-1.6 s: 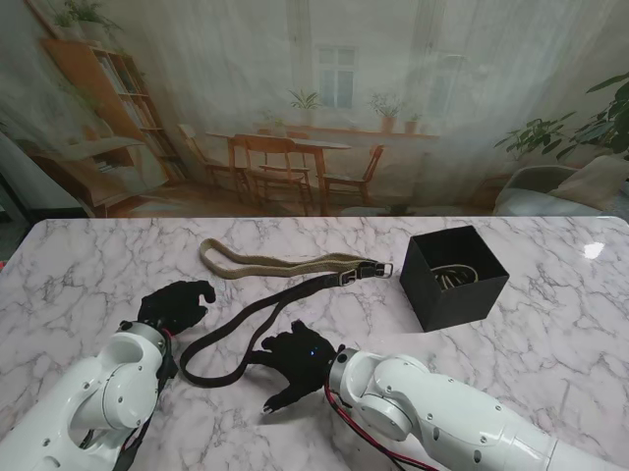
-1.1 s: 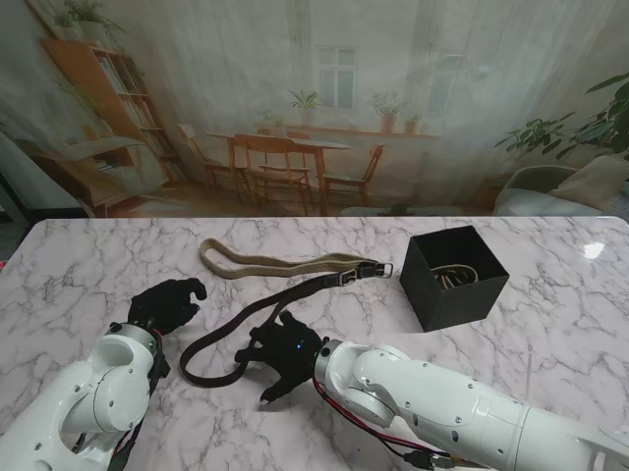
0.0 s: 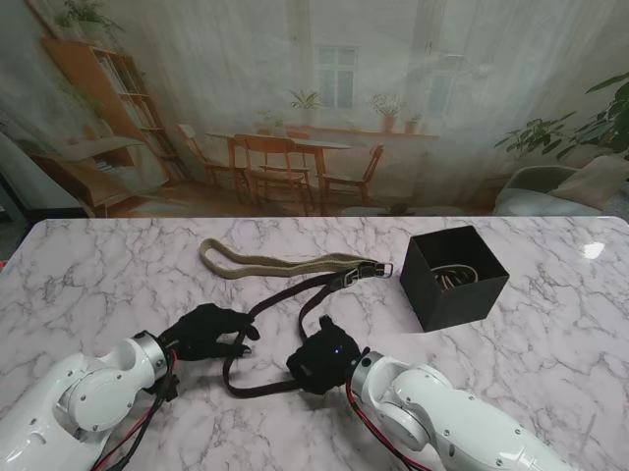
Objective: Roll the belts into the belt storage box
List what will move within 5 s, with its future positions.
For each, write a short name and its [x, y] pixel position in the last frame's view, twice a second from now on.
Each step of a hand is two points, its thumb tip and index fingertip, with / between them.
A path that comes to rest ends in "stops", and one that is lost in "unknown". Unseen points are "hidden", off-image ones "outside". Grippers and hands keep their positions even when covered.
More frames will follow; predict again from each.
dark brown belt: [282, 334] [287, 334] [292, 335] [285, 343] [276, 353] [268, 363] [263, 371] [265, 374] [260, 375] stops
left hand: [249, 350]/[255, 337] [246, 365]/[255, 354] [243, 379]/[255, 371] [222, 380]/[232, 372] [195, 379]/[204, 372] [171, 377]/[179, 370] [152, 373]/[160, 365] [138, 368]/[147, 359] [127, 367]/[136, 359] [122, 367]/[130, 359] [119, 366]/[128, 358]
right hand: [300, 385]/[291, 371] [309, 388]/[301, 374] [319, 392]/[312, 377] [332, 405]/[326, 385] [346, 421]/[343, 395] [359, 433]/[358, 404] [370, 429]/[373, 410] [384, 430]/[389, 404] [378, 414]/[380, 389] [394, 397]/[380, 369] [415, 385]/[384, 356]

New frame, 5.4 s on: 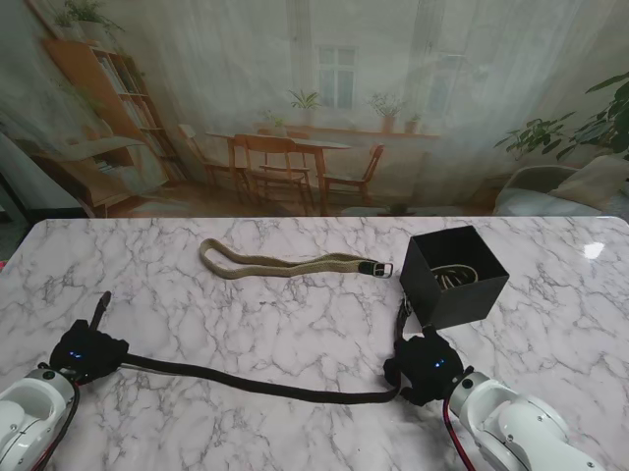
dark brown belt: [255, 375] [247, 379] [249, 384] [249, 384] [249, 384] [249, 383] [245, 370] [240, 355] [240, 357] stops
left hand: [114, 366]/[123, 357] [102, 361]/[110, 352] [119, 361]/[124, 337] [125, 354]/[130, 327] [178, 371]/[186, 348] [195, 384]/[217, 359] [187, 369]/[204, 353] [166, 350]/[175, 340] stops
right hand: [402, 393]/[391, 381] [393, 426]/[391, 410] [400, 409]/[396, 389] [415, 385]/[398, 357] [415, 380]/[406, 363] [417, 379]/[410, 365] [418, 377]/[412, 364] [417, 375]/[411, 362] [416, 371]/[407, 358] [414, 385]/[409, 350] [416, 372]/[409, 351]

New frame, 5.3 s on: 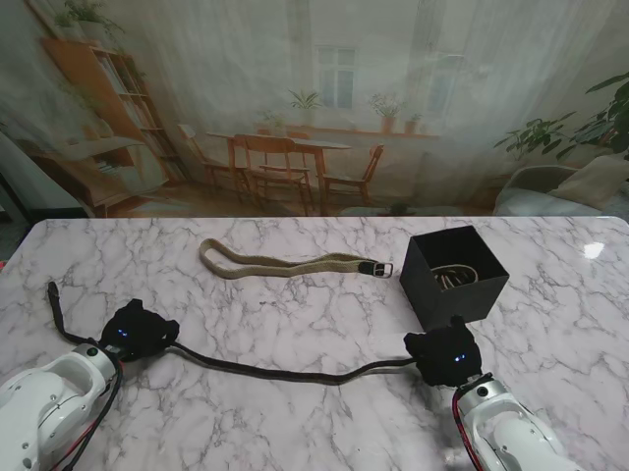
dark brown belt: [238, 360] [242, 366] [252, 371] [258, 373] [258, 374] [258, 374] [259, 373] [260, 368] stops
left hand: [165, 347]/[174, 338] [185, 352]/[193, 342] [204, 352]/[209, 341] [204, 346]/[210, 327] [204, 331]/[210, 307] [210, 320]/[216, 298] [212, 315]/[218, 296] stops
right hand: [417, 365]/[410, 351] [411, 365]/[405, 351] [398, 367]/[398, 351] [397, 361]/[402, 340] [419, 349]/[411, 333] [423, 350]/[419, 334] [412, 361]/[423, 340] [421, 367]/[411, 353] [412, 370]/[407, 354] [403, 373]/[402, 354] [397, 376]/[399, 355]

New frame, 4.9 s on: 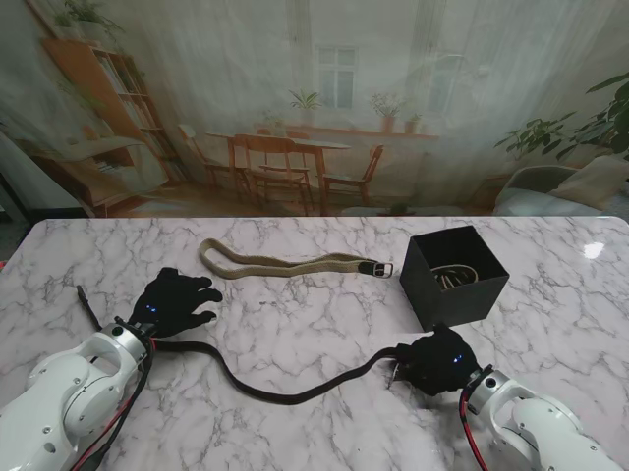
dark brown belt: [258, 365] [258, 363] [259, 362] [260, 360] [261, 358] [260, 356] [259, 353] [263, 349] [265, 348] [273, 347] [278, 346]
right hand: [396, 376]/[399, 354] [399, 380]/[396, 359] [402, 384]/[393, 363] [405, 388]/[390, 368] [405, 387]/[389, 363] [394, 397]/[388, 369] [382, 401]/[383, 371] [371, 373]/[366, 356] [380, 383]/[375, 364] [384, 385]/[375, 365] [385, 396]/[377, 374]

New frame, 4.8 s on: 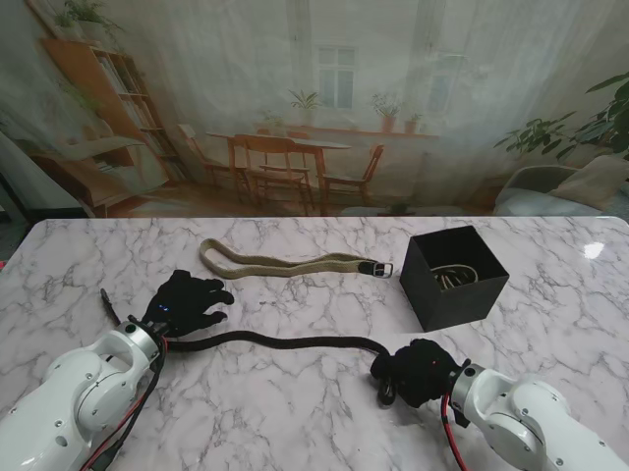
dark brown belt: [278, 344] [279, 350] [282, 353] [288, 349] [294, 347] [300, 345] [304, 343] [309, 352] [311, 352] [313, 350] [320, 349]
right hand: [386, 389]/[374, 371] [380, 405]/[379, 378] [365, 391]/[368, 369] [365, 373]/[354, 360] [375, 383]/[362, 365] [383, 392]/[371, 369] [382, 399]/[369, 382] [369, 399]/[372, 376] [362, 382]/[365, 361] [371, 381]/[360, 369] [380, 396]/[364, 365]

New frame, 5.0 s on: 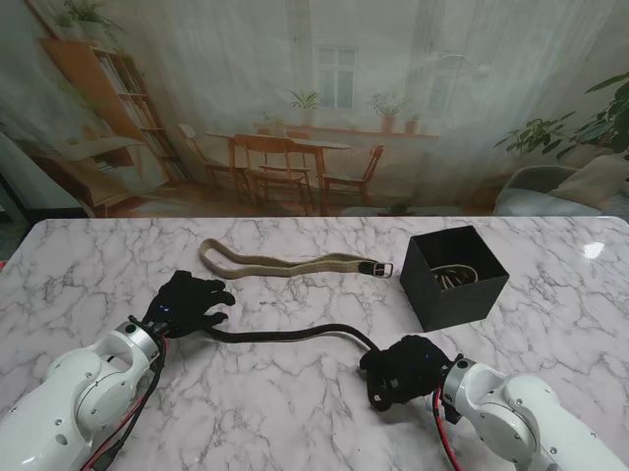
dark brown belt: [320, 349] [321, 350] [323, 355] [323, 359] [327, 353] [334, 350] [338, 353] [340, 353] [344, 355] [347, 362] [348, 363]
right hand: [380, 396]/[364, 365] [380, 393]/[362, 368] [369, 400]/[367, 373] [355, 392]/[366, 366] [363, 373]/[350, 360] [372, 386]/[364, 365] [382, 393]/[367, 374] [382, 392]/[363, 374] [376, 397]/[364, 378] [367, 401]/[365, 378] [359, 394]/[356, 373]

